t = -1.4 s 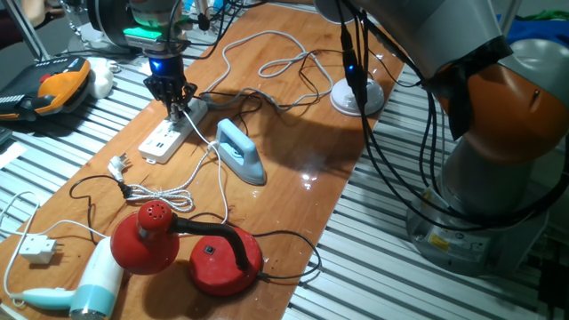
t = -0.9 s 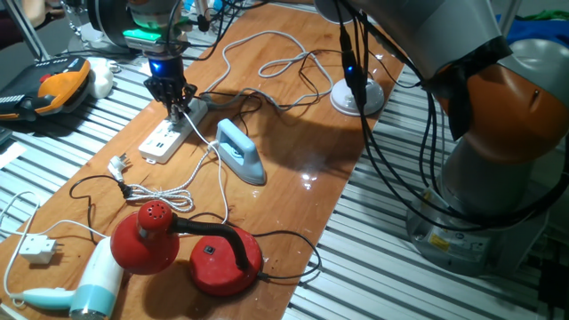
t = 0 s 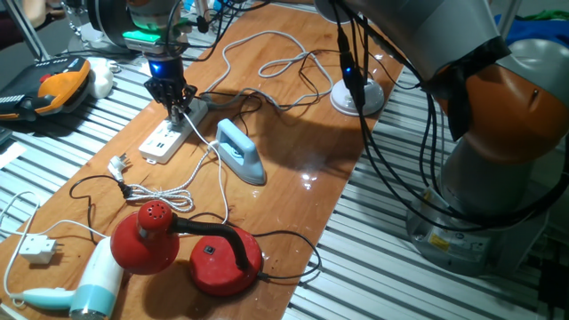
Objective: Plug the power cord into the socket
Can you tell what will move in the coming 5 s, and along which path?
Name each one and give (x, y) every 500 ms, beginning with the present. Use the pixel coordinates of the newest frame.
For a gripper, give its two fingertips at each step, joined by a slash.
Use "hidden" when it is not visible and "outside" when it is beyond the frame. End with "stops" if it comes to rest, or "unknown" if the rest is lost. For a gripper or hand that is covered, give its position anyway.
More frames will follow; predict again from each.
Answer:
gripper: (173, 117)/(178, 118) (173, 118)/(179, 120) (173, 119)/(179, 120) (174, 119)/(179, 121) (173, 120)/(181, 122) (171, 116)/(181, 118) (167, 105)/(178, 108) (162, 94)/(173, 95) (153, 93)/(153, 93) (153, 95)/(153, 95) (167, 87)/(167, 87)

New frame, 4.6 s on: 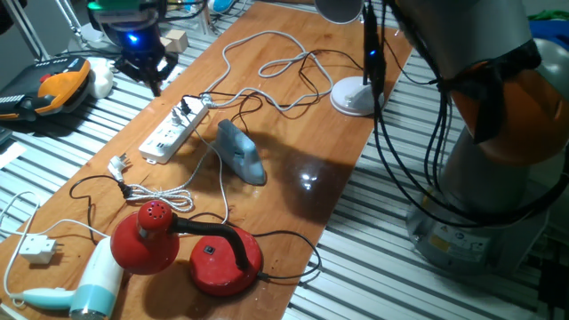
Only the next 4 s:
gripper: (156, 93)/(156, 93) (169, 86)/(169, 86) stops

